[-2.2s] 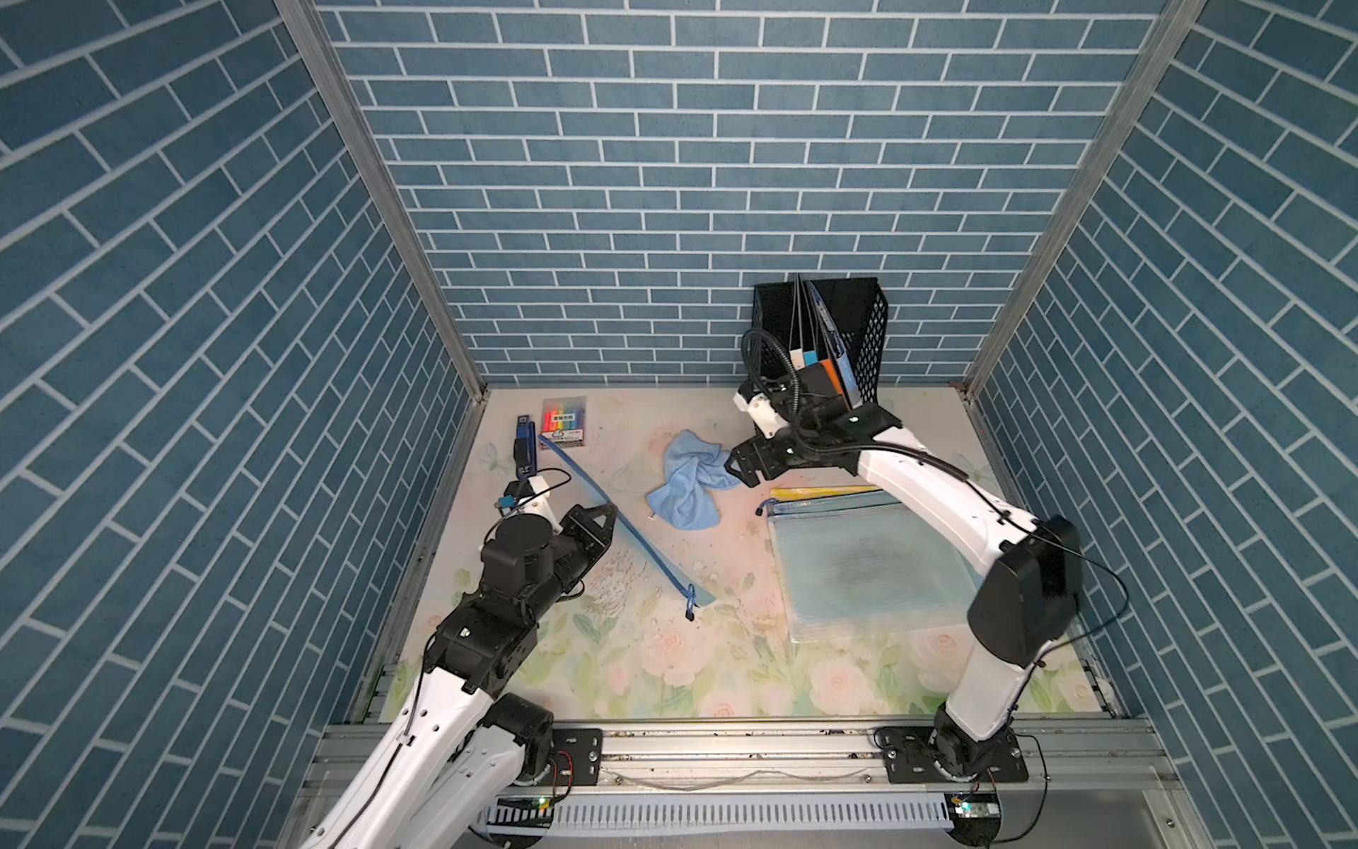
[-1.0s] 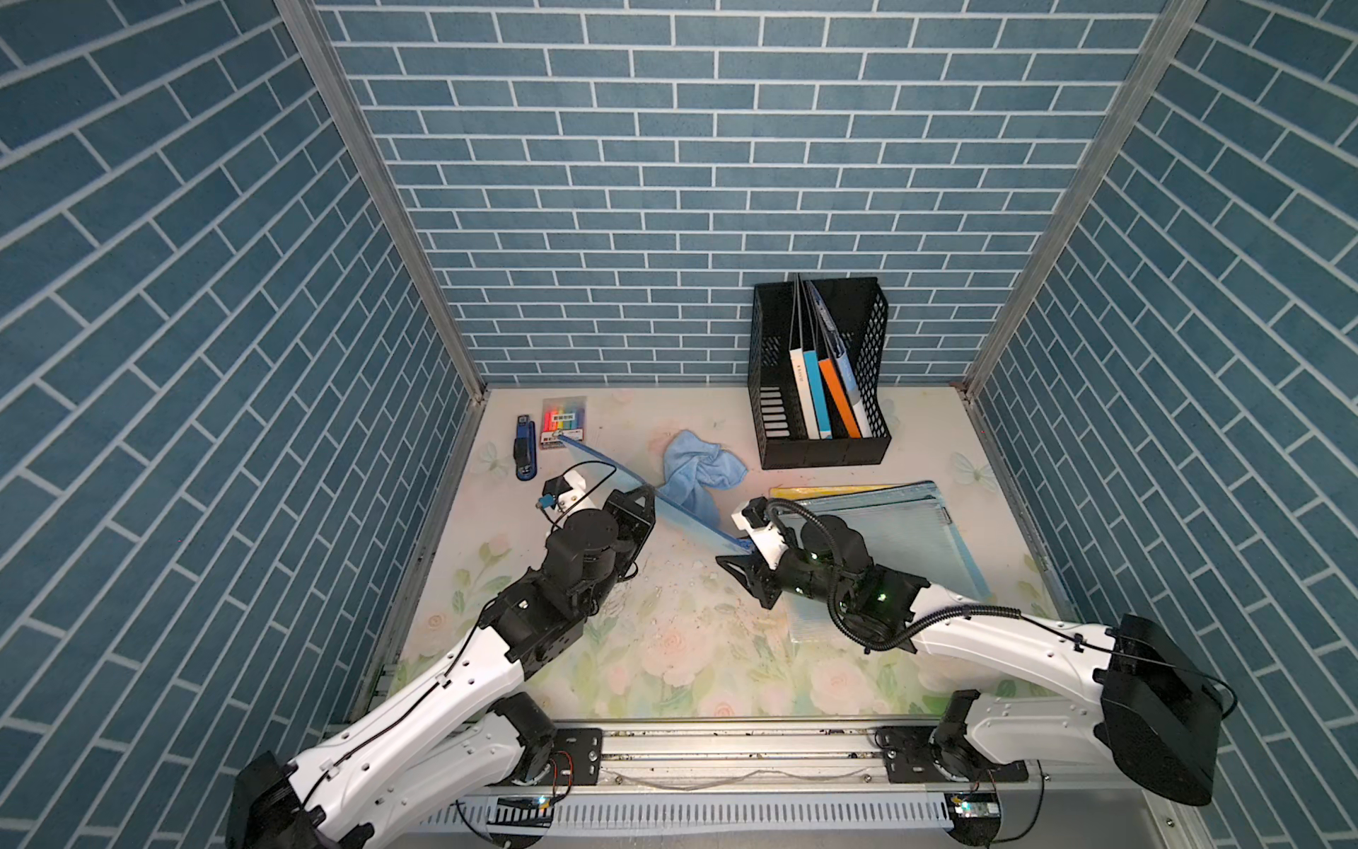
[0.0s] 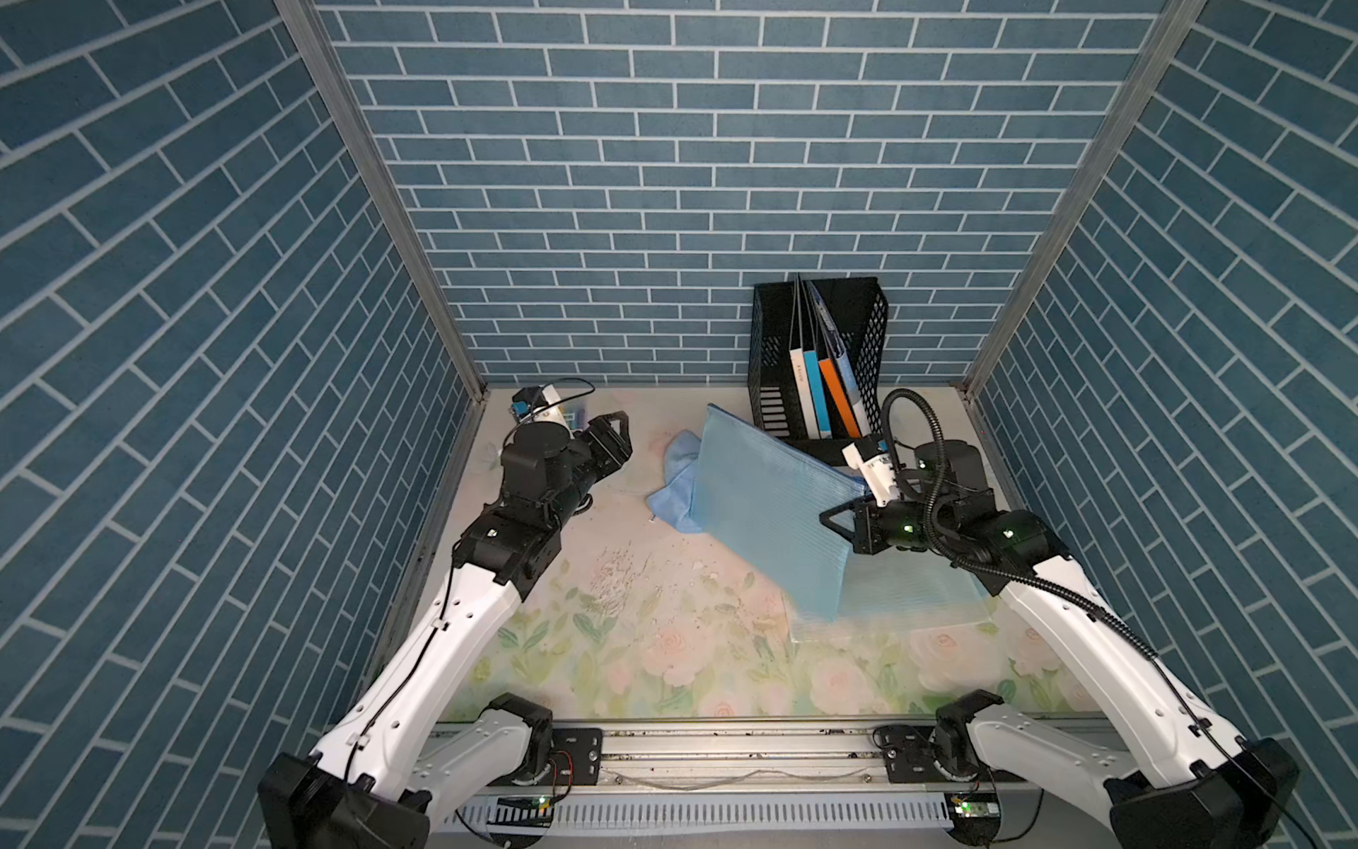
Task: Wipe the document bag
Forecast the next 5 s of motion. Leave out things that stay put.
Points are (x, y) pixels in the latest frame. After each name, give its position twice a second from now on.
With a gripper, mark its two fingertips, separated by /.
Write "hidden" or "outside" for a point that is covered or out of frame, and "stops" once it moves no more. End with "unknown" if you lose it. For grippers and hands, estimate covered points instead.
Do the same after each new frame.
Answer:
blue translucent document bag: (772, 507) (784, 558) (788, 593) (791, 573) (798, 575) (798, 575) (798, 584) (794, 588) (789, 587) (789, 591) (792, 603)
robot's left gripper: (597, 434)/(625, 416) (633, 467)/(662, 457) (653, 486)/(680, 477) (658, 513)/(683, 504) (688, 554)/(717, 549) (706, 552)/(734, 550) (711, 563)/(721, 562) (706, 561)/(712, 561) (698, 557)/(700, 557) (689, 551)/(695, 549) (678, 548)/(688, 545)
robot's right gripper: (821, 519)/(822, 518) (825, 537)/(826, 537) (857, 588)/(859, 589) (875, 568)/(878, 568) (884, 564)/(895, 563) (873, 554)/(887, 555) (866, 557)/(880, 558) (868, 560)/(876, 560) (868, 560)/(872, 561) (870, 559)/(871, 559) (880, 556)/(885, 556)

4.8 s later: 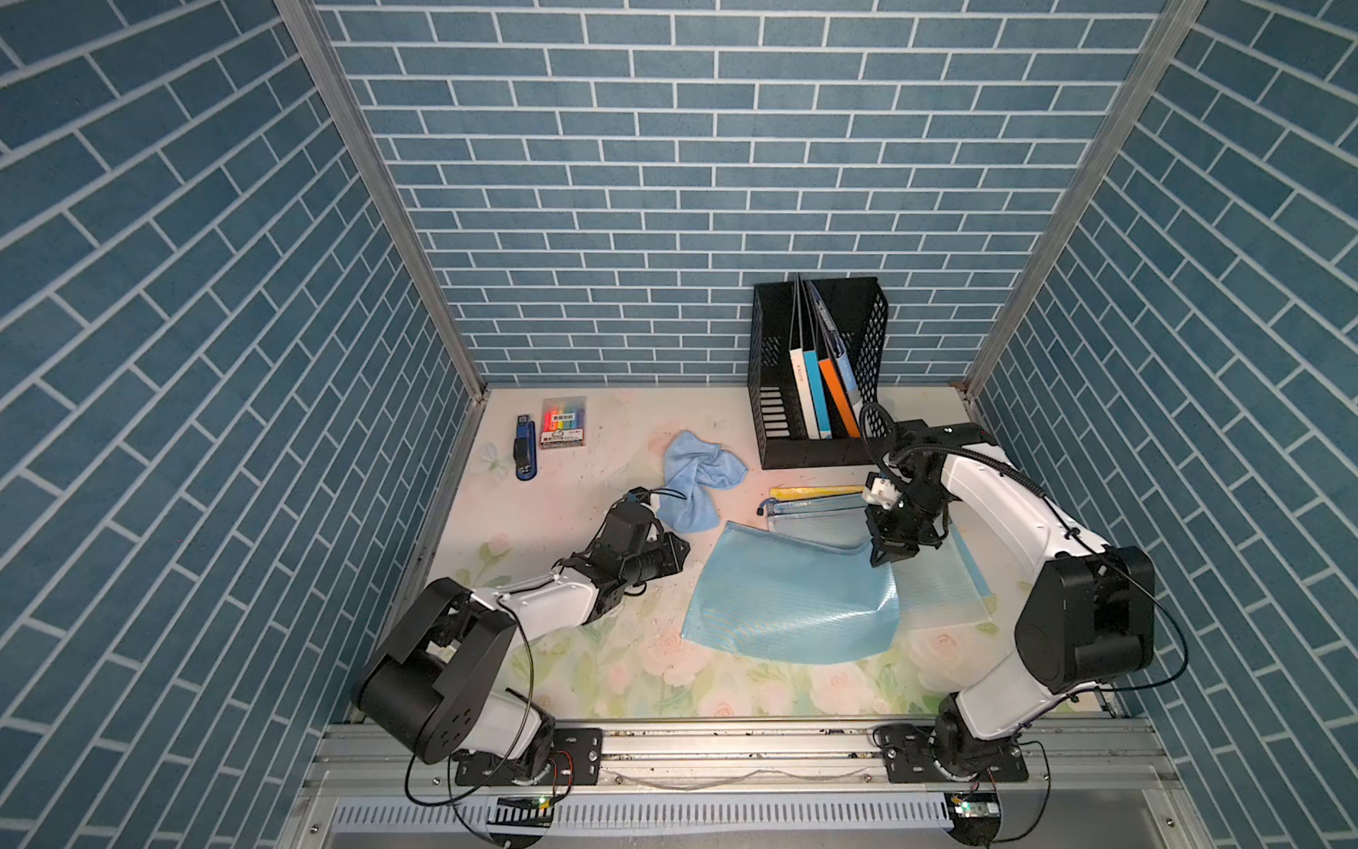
blue translucent document bag: (791, 596) (794, 613) (792, 615) (795, 614) (802, 612) (810, 609) (832, 600) (870, 583) (880, 576) stops
robot's left gripper: (680, 549)/(688, 546) (680, 550)/(692, 547) (678, 567)/(697, 562) (683, 563)/(704, 558) (684, 563)/(704, 559) (682, 565)/(703, 561) (678, 568)/(699, 564) (677, 569)/(699, 566) (679, 568)/(701, 565) (627, 514)/(664, 509) (485, 535)/(539, 512)
robot's right gripper: (874, 566)/(875, 566) (894, 566)/(895, 566) (874, 571)/(900, 576) (882, 565)/(906, 572) (882, 568)/(900, 575) (896, 571)/(897, 571) (931, 526)/(932, 526) (946, 510)/(947, 510) (931, 500)/(944, 498) (923, 471)/(981, 472) (913, 516)/(966, 525)

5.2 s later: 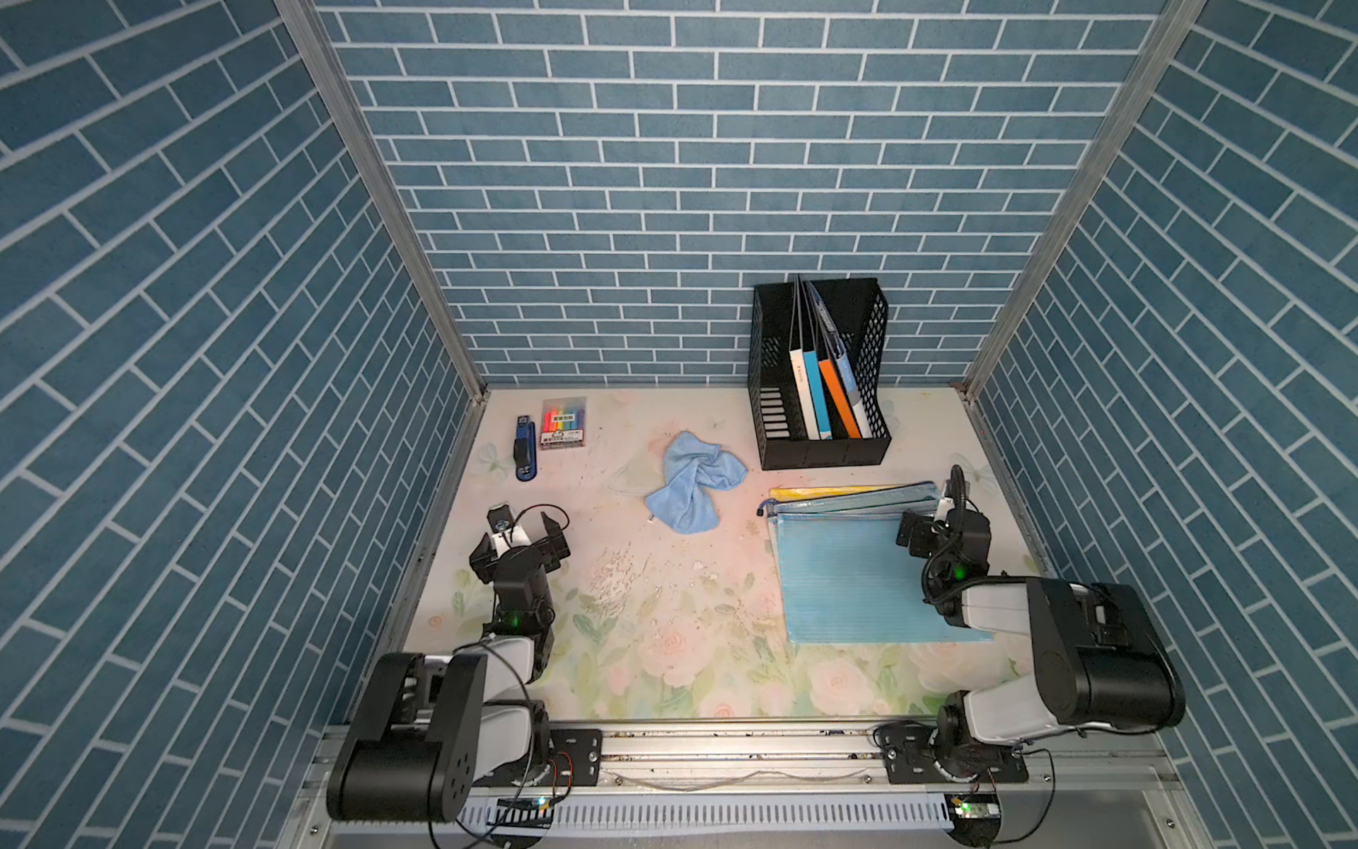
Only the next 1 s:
robot's left gripper: (489, 536)/(543, 515) (503, 508)/(557, 494) (502, 515)/(557, 501)

